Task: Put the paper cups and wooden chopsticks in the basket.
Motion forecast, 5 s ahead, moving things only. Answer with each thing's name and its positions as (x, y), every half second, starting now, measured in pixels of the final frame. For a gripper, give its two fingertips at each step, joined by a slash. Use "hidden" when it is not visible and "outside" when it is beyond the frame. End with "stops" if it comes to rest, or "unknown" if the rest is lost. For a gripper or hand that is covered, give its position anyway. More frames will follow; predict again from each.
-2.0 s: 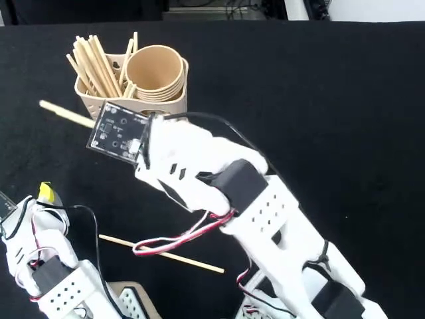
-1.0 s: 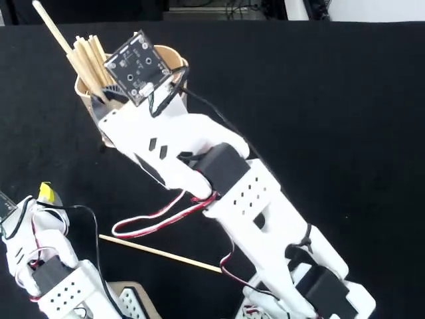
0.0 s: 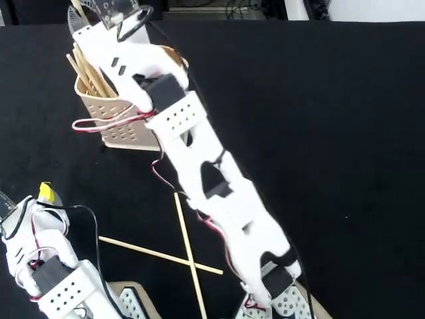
wooden chopstick: (95, 39) (98, 55) (100, 71) (102, 84) (102, 84) (102, 84) (102, 84) (102, 84) (102, 84) (102, 84) hidden
wooden chopstick: (191, 257) (191, 257) (191, 257) (191, 257) (191, 257) (191, 257) (191, 257) (199, 256) (191, 244) (140, 158) (98, 75)
left gripper: (9, 210)/(43, 183) (11, 211)/(45, 185) (13, 212)/(47, 187) (17, 215)/(51, 190) (30, 224)/(61, 201) (35, 227)/(65, 205) stops
right gripper: (70, 6)/(80, 1) (82, 19)/(92, 13) (95, 31)/(105, 25) (113, 58)/(123, 51) (154, 145)/(167, 131) (170, 204)/(190, 191) (173, 218)/(190, 210) (177, 214)/(185, 210) (158, 195)/(165, 190) (108, 118)/(118, 112) (54, 33)/(64, 31)

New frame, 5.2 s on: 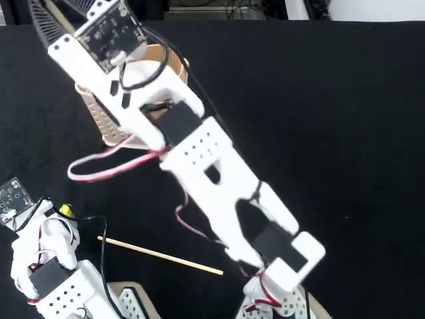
wooden chopstick: (83, 44) hidden hidden (119, 82) stops
wooden chopstick: (161, 255) (161, 255) (161, 255) (161, 255) (161, 255) (161, 255) (161, 255) hidden hidden (156, 243) (140, 199)
left gripper: (35, 227)/(65, 205) (34, 227)/(65, 205) (34, 227)/(64, 205) (40, 210)/(74, 200) (103, 205)/(121, 218) (176, 219)/(175, 249) (195, 241)/(193, 266) (199, 251)/(197, 268) (202, 261)/(201, 269) (205, 251)/(203, 258) (157, 168)/(163, 171)
right gripper: (32, 0)/(42, 0) (50, 12)/(64, 7) (68, 23)/(86, 13) (132, 49)/(154, 38) (258, 85)/(282, 77) (359, 110)/(384, 106) outside outside outside outside (365, 188)/(388, 188)

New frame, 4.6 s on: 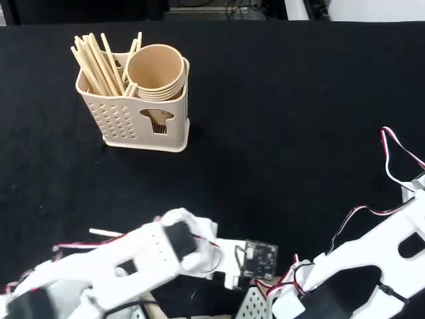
wooden chopstick: (156, 243) (135, 188) (122, 178) (114, 177) (114, 177) (117, 176) (102, 115) (86, 53) (100, 52) (107, 60) (105, 83)
left gripper: (205, 248)/(204, 255) (145, 148)/(153, 150) (118, 135)/(126, 136) (106, 133)/(114, 134) (107, 133)/(115, 134) (106, 132)/(114, 133) (77, 66)/(86, 66) (48, 0)/(58, 0) (74, 6)/(83, 6) (90, 27)/(107, 27) (90, 70)/(129, 71)
right gripper: outside (365, 188)/(388, 188) (277, 200)/(296, 190) (243, 221)/(259, 207) (236, 224)/(251, 209) (241, 203)/(258, 189) (250, 210)/(268, 197) (259, 217)/(277, 205) stops

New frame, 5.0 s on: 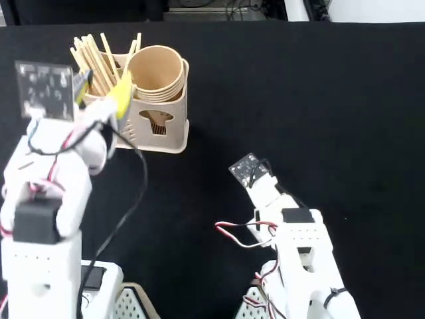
left gripper: (90, 70)/(129, 71) (72, 154)/(105, 149) (78, 193)/(110, 190) (82, 197)/(105, 195) (87, 201)/(99, 201) (88, 203)/(97, 203) (88, 203)/(97, 203) (91, 209)/(99, 209) stops
right gripper: (259, 217)/(277, 205) (259, 217)/(277, 205) (259, 217)/(277, 205) (262, 202)/(276, 195) (265, 187)/(274, 184) (266, 179)/(274, 179) stops

